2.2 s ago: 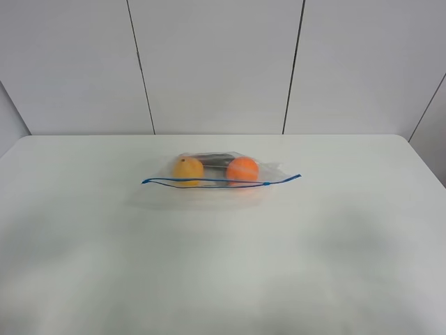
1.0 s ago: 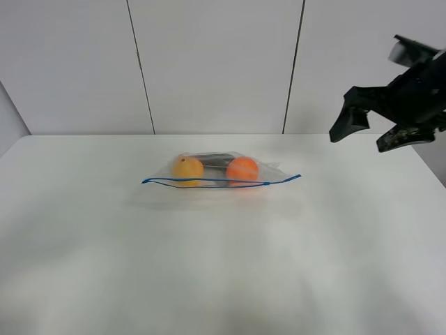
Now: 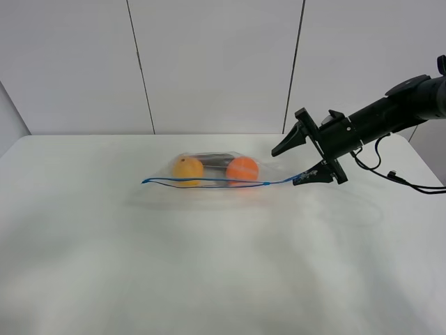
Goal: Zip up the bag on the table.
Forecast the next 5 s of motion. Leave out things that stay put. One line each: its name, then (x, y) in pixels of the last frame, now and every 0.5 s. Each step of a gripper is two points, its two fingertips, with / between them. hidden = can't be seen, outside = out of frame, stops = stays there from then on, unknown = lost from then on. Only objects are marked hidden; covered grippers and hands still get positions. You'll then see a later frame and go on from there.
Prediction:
right gripper: (272, 155)/(293, 184) (275, 160)/(288, 180) (275, 163)/(284, 177) (277, 167)/(281, 173) (277, 168)/(280, 172) (276, 166)/(279, 171) (276, 164)/(278, 169) stops

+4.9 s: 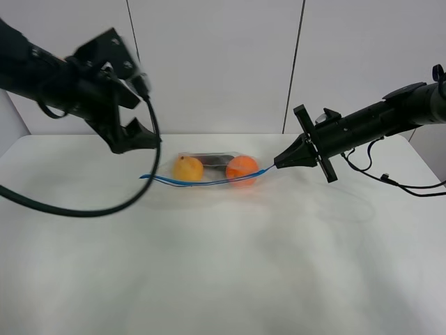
clear zip bag with blue zipper holding fruit: (215, 170) (215, 170) (215, 170) (215, 170) (215, 170) (215, 170) (215, 170) (216, 170) (216, 170) (218, 163) (221, 158)
left gripper: (140, 102)/(161, 142) (245, 150)/(261, 187) (266, 166)/(281, 198) (266, 166)/(280, 194) (268, 162)/(279, 184) (265, 168)/(271, 178) (264, 170)/(267, 173) (251, 167)/(253, 169) (238, 163)/(240, 166) (203, 153)/(205, 155) (170, 145)/(171, 147)

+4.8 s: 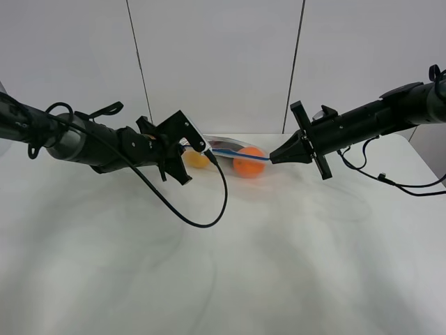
left gripper: (183, 147)/(185, 149) (156, 143)/(158, 145) (146, 144)/(149, 149) (124, 156)/(129, 167) (84, 188)/(121, 181) (51, 192)/(96, 189) (0, 232)/(45, 230) outside outside outside outside
right gripper: (270, 157)/(272, 163) (269, 157)/(271, 162) (275, 161)/(277, 166) (275, 161)/(277, 167) (275, 161)/(277, 167) (275, 162)/(277, 167) (275, 162)/(277, 167) (275, 162)/(277, 167) (281, 158)/(294, 168) (297, 153)/(331, 169) (354, 170)/(402, 170)

